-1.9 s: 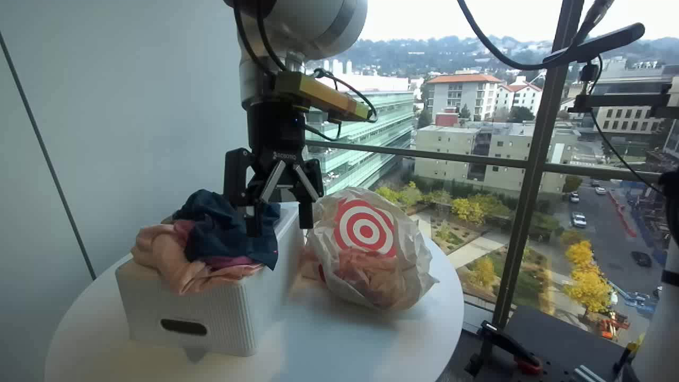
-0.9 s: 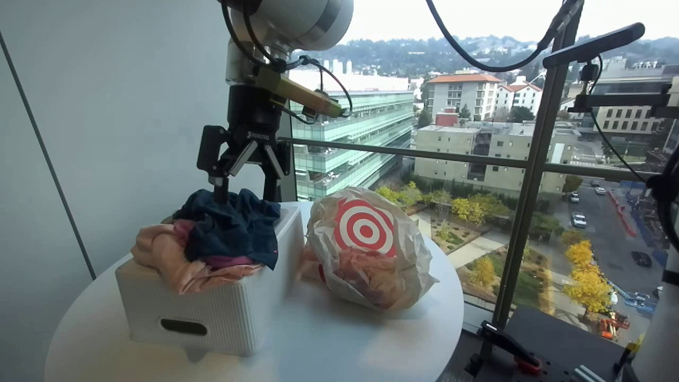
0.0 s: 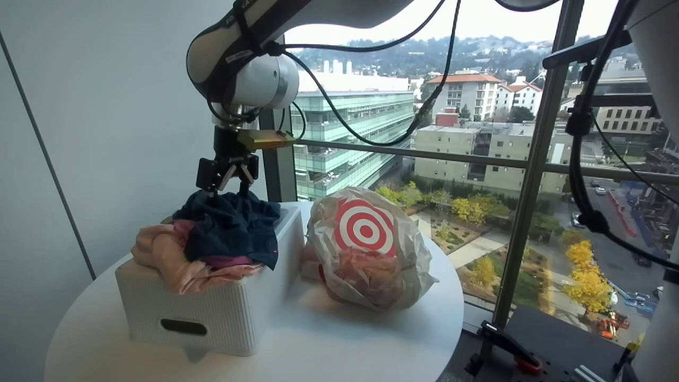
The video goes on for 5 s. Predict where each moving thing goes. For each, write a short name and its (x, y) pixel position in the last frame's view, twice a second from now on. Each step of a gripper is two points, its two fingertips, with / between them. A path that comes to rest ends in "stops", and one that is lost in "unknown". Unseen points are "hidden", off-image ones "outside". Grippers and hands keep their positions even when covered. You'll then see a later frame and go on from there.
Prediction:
dark blue cloth: (229, 229) (229, 229) (227, 227) (214, 214) (214, 195) (246, 185) (292, 179) (329, 159) (356, 161) (372, 209) (381, 218)
magenta pink cloth: (217, 242) (217, 242) (217, 242) (220, 240) (221, 237) (219, 229) (218, 225) (221, 228) stops
gripper: (243, 197)/(215, 207) (228, 203)/(211, 208) (217, 204)/(214, 204) (195, 177)/(192, 177) (200, 145)/(197, 145) (240, 119)/(236, 119) (295, 117)/(291, 117) (327, 73)/(323, 73) (353, 71)/(349, 70) (370, 131)/(366, 131) (378, 144)/(375, 144)

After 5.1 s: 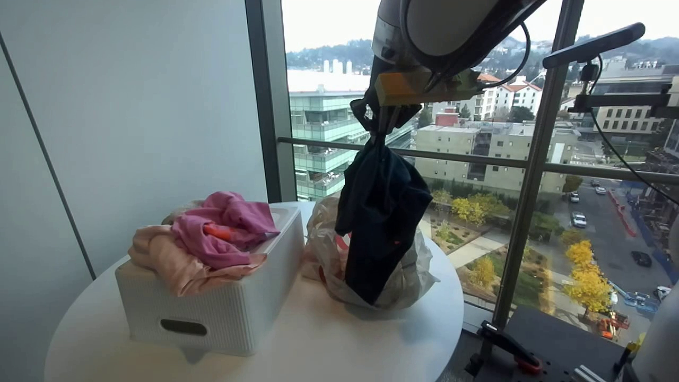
dark blue cloth: (382, 219) (379, 211) (373, 225) (357, 251) (367, 250) (367, 238) (367, 251) stops
gripper: (378, 142)/(375, 143) (374, 127)/(370, 128) (365, 173)/(362, 174) (350, 203)/(347, 204) (366, 203)/(363, 204) (367, 192)/(365, 193) (370, 211)/(368, 212) (369, 229)/(366, 230) (371, 238)/(365, 240) (372, 218)/(349, 227) (355, 224)/(321, 233)

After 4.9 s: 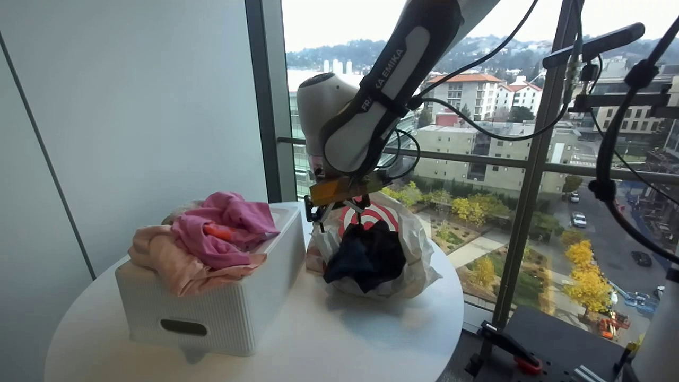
gripper: (357, 221)/(324, 230) (363, 241)/(328, 250) (370, 247)/(336, 256) (366, 254)/(342, 260) (356, 261)/(351, 262) (361, 240)/(358, 241) (381, 218)/(379, 219) (381, 232)/(379, 233) (379, 245)/(377, 245) (384, 233)/(370, 240) (386, 209)/(355, 221)

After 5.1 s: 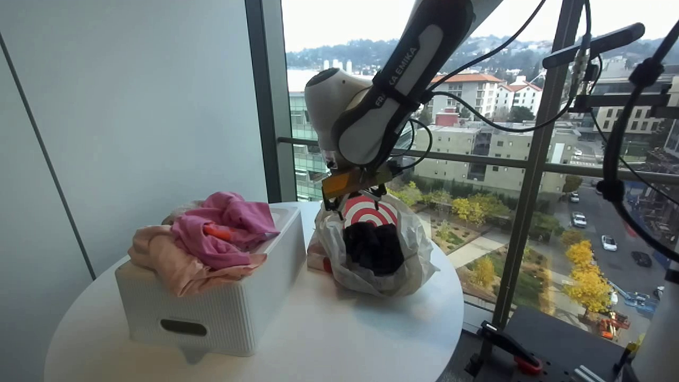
dark blue cloth: (373, 247) (373, 247) (373, 248) (371, 250) (368, 252) (363, 251) (363, 253) (366, 260) (362, 268) stops
gripper: (375, 208)/(343, 218) (354, 228)/(320, 236) (351, 258)/(319, 267) (352, 276)/(327, 284) (340, 282)/(333, 284) (318, 281)/(316, 281) (315, 257)/(313, 258) (313, 270)/(310, 270) (338, 256)/(314, 262) (326, 203)/(285, 216) (276, 174)/(234, 178)

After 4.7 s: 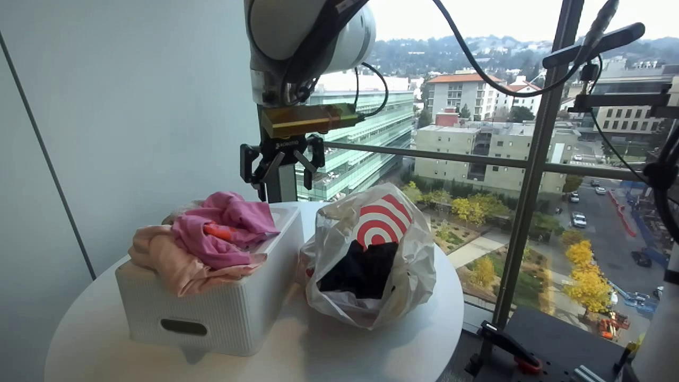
magenta pink cloth: (222, 229) (222, 229) (222, 229) (222, 229) (221, 230) (219, 228) (218, 210) (235, 186) (295, 177) (370, 183) (384, 195)
gripper: (306, 188)/(265, 199) (264, 174)/(222, 175) (245, 177)/(202, 175) (255, 200)/(216, 201) (253, 215)/(228, 217) (242, 217)/(238, 217) (231, 171)/(227, 171) (244, 128)/(239, 127) (302, 106)/(296, 105) (388, 103)/(382, 103) (395, 130)/(390, 129)

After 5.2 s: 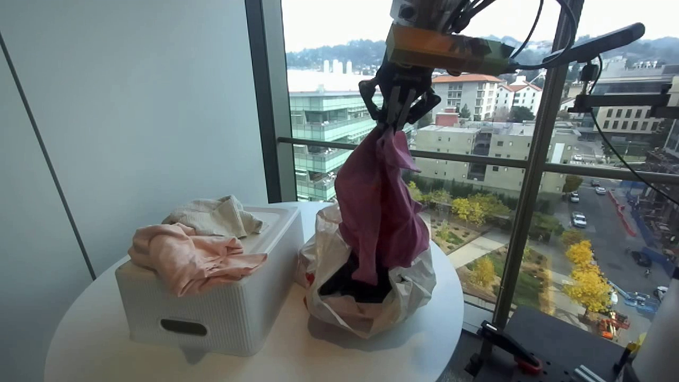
magenta pink cloth: (380, 205) (359, 203) (362, 216) (366, 229) (370, 243) (370, 253) (369, 263) (368, 272) stops
gripper: (387, 140)/(382, 140) (357, 140)/(352, 140) (352, 165)/(348, 165) (373, 172)/(369, 172) (395, 196)/(391, 196) (386, 226)/(382, 227) (378, 236)/(374, 237) (372, 256)/(368, 257) (380, 248)/(365, 252) (385, 205)/(349, 217) (330, 184)/(289, 193)

